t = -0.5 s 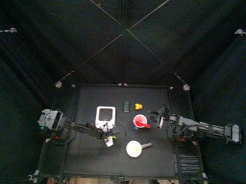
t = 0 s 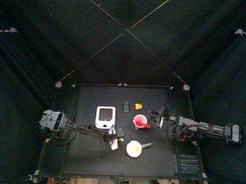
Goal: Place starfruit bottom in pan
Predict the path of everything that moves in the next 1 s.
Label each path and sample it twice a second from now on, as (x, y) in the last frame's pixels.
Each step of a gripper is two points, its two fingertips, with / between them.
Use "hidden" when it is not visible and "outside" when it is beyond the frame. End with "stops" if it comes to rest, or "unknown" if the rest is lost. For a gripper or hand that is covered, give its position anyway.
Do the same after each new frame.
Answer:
green starfruit bottom piece: (121, 139) (129, 144) (132, 146)
left gripper: (122, 138)/(120, 141) (130, 142)/(128, 146) (133, 144)/(131, 148)

